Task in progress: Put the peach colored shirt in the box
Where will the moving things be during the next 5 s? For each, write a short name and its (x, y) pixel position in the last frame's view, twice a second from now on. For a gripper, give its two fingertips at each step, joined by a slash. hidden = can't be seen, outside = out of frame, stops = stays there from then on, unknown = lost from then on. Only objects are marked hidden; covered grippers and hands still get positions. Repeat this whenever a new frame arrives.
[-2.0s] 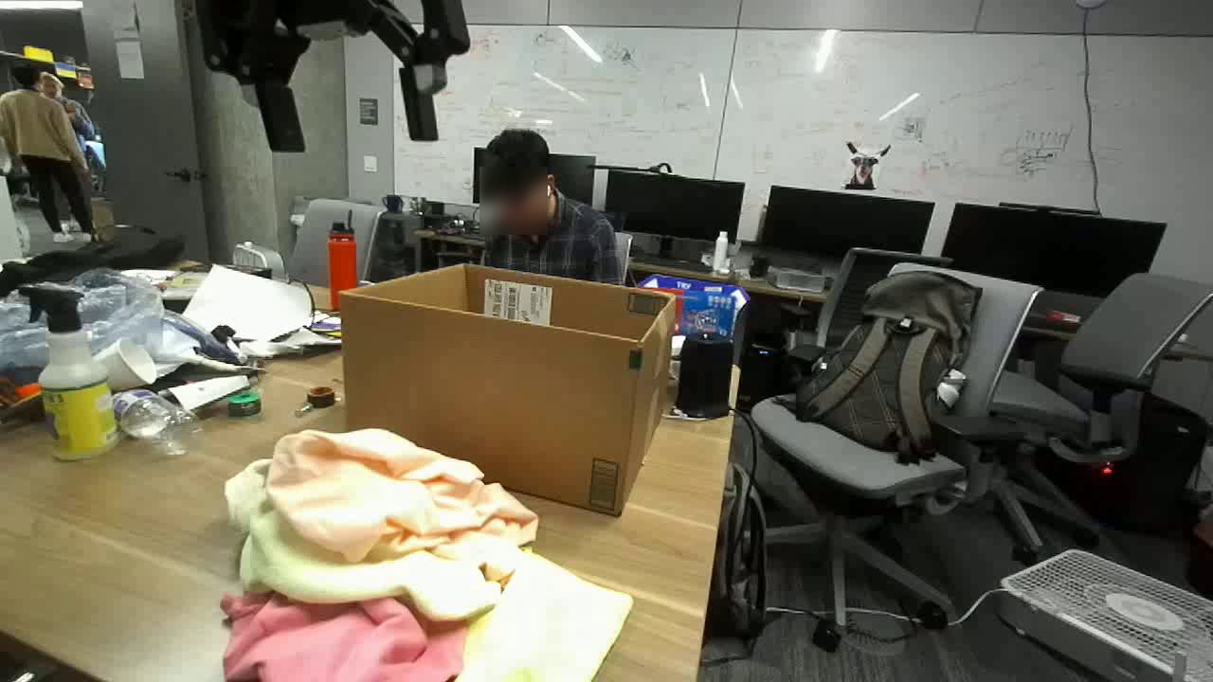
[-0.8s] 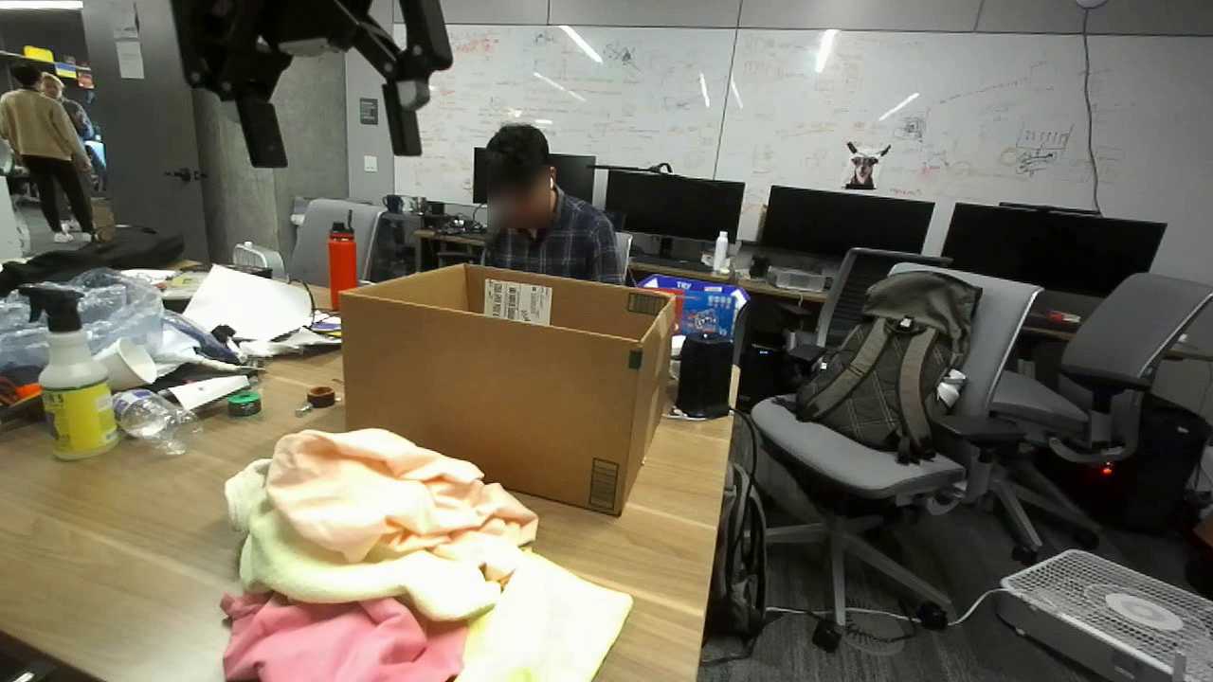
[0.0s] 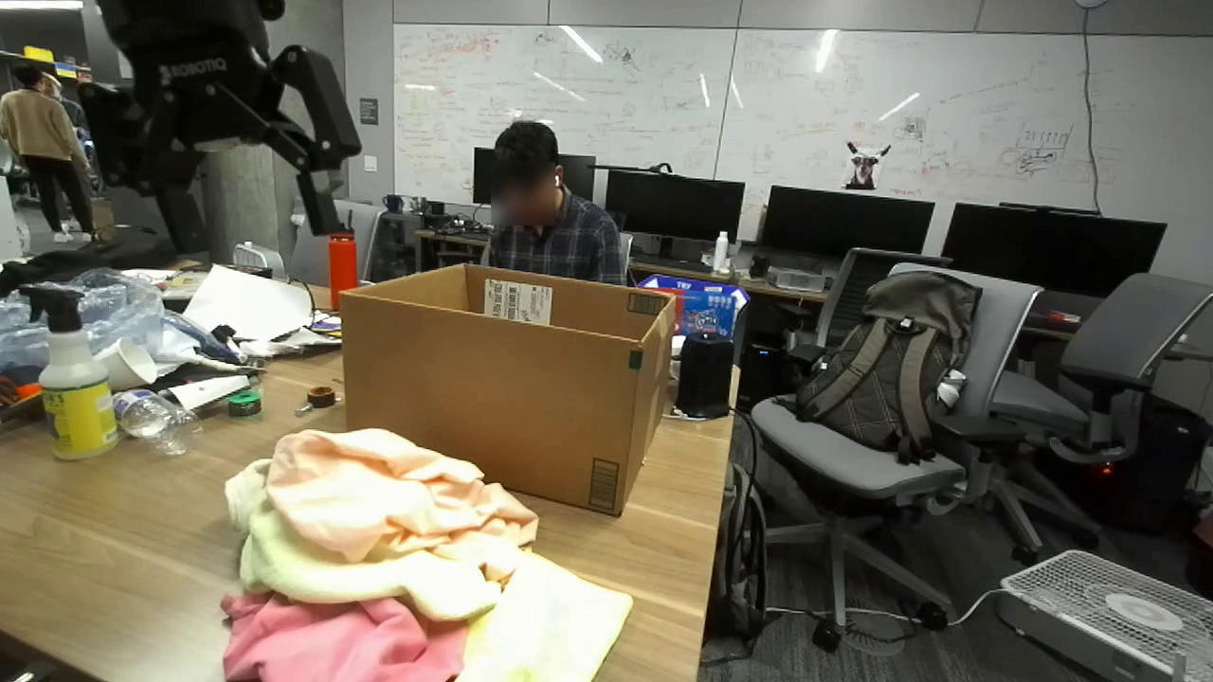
gripper: (331, 231)/(209, 251) (259, 252)/(152, 260) (251, 248)/(161, 253) (299, 265)/(229, 270) (337, 290)/(277, 294) (345, 313)/(284, 314) (337, 335)/(275, 332) (359, 371)/(301, 364) (396, 404)/(343, 396) (417, 442)/(367, 434) (403, 480)/(351, 474)

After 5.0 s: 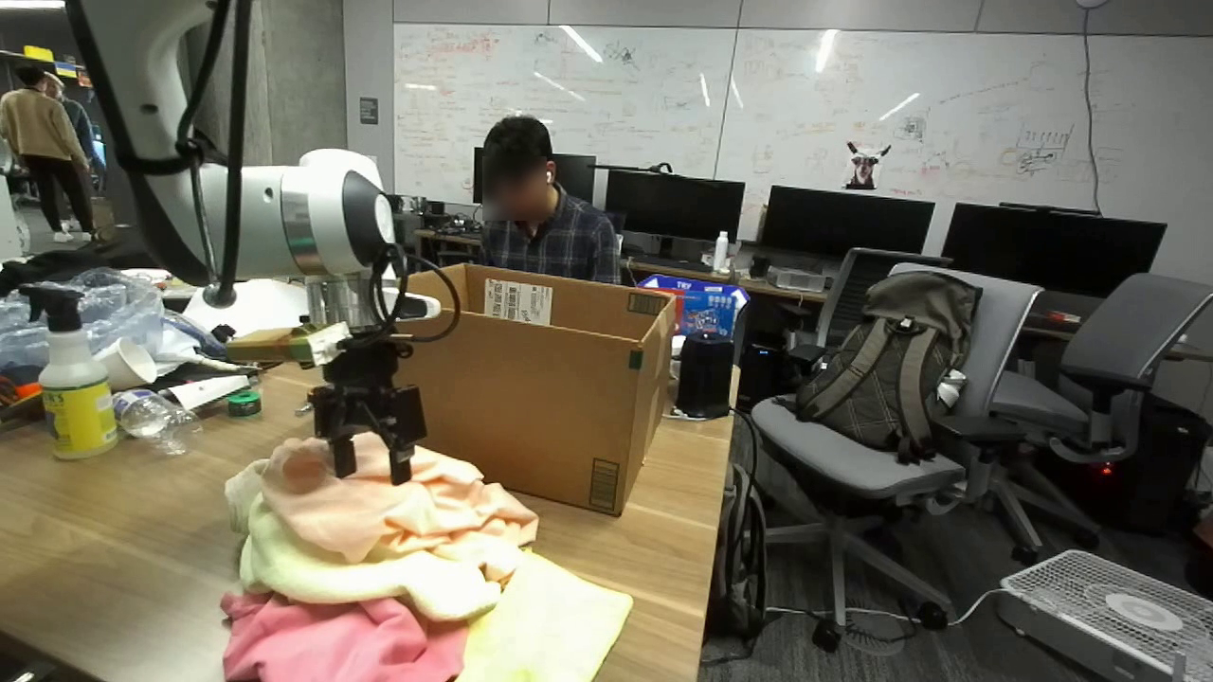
gripper: (403, 480)/(351, 474) (334, 513)/(275, 507) (334, 459)/(269, 454) (367, 451)/(306, 444) (345, 492)/(280, 486) (321, 480)/(254, 469) (322, 440)/(259, 426) (361, 430)/(297, 423) (408, 430)/(344, 431) (417, 454)/(355, 463) (404, 478)/(367, 485)

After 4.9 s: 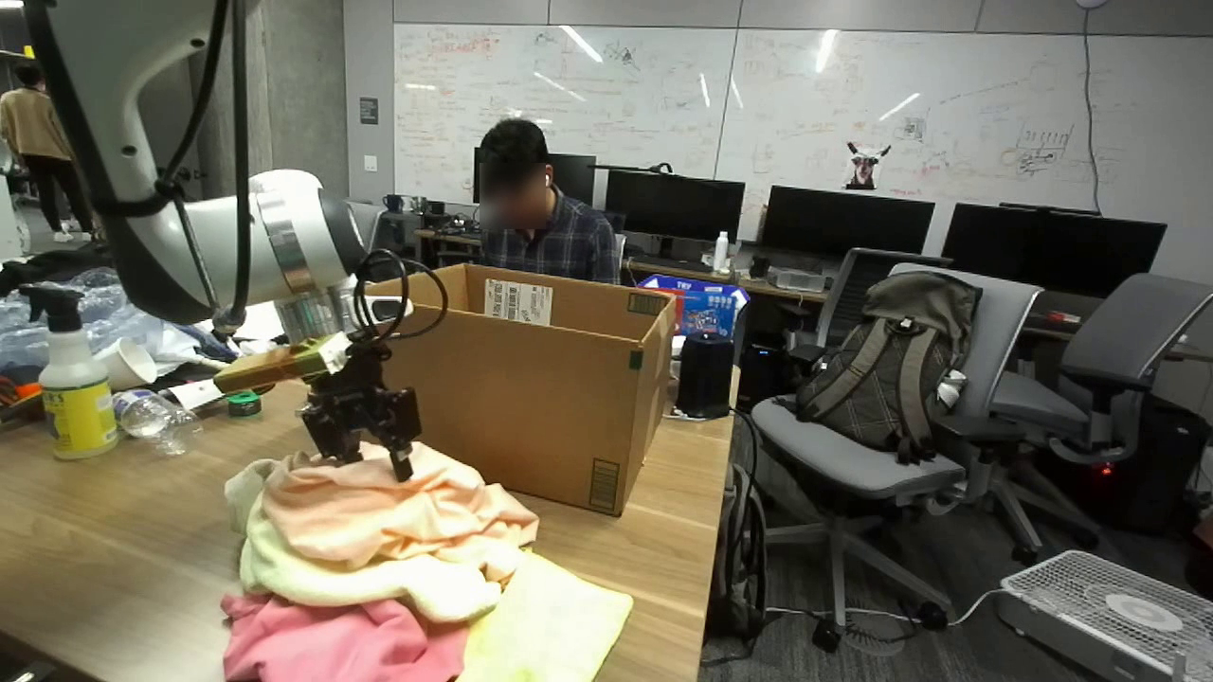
peach shirt: (387, 504) (386, 503) (377, 491) (368, 442) (335, 388) (296, 328) (283, 279) (279, 228) (294, 185) (329, 158) (372, 141)
gripper: (407, 475)/(365, 482) (380, 483)/(373, 484) (349, 445)/(346, 445) (307, 347)/(304, 346) (293, 270)/(290, 269) (277, 194)/(275, 192) (282, 128)/(280, 126) (282, 81)/(281, 79) (302, 31)/(301, 29) (350, 5)/(350, 4) outside

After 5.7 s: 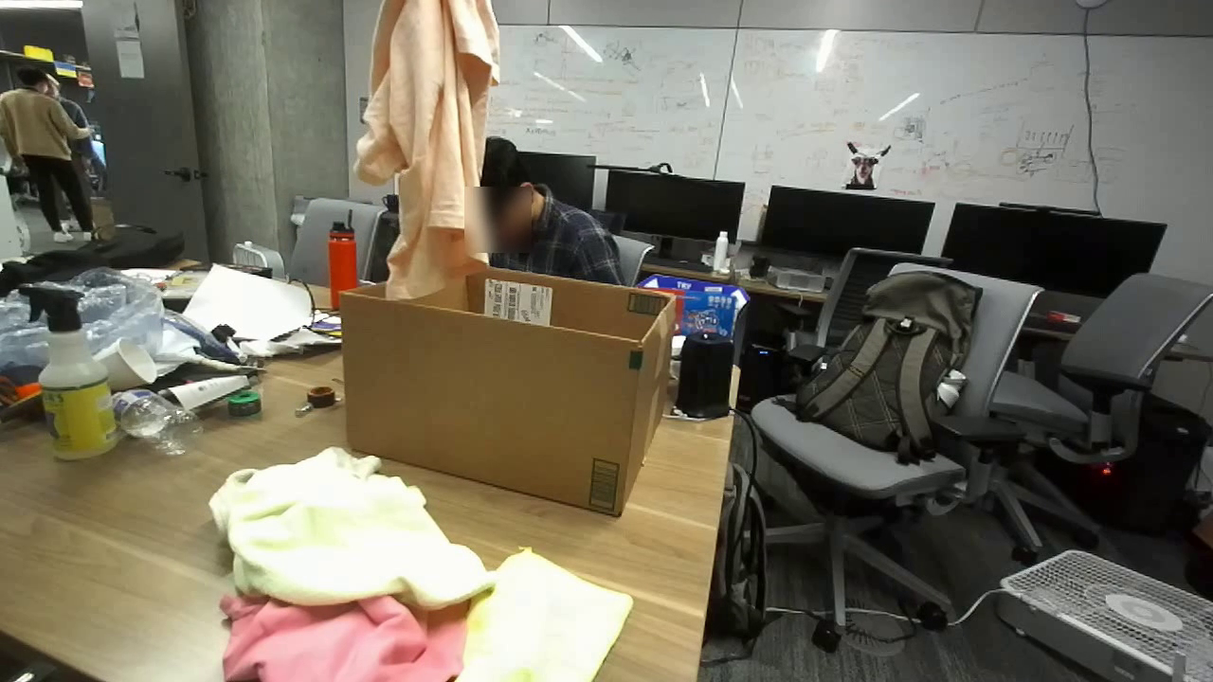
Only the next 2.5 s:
gripper: outside outside outside (407, 4)/outside outside outside

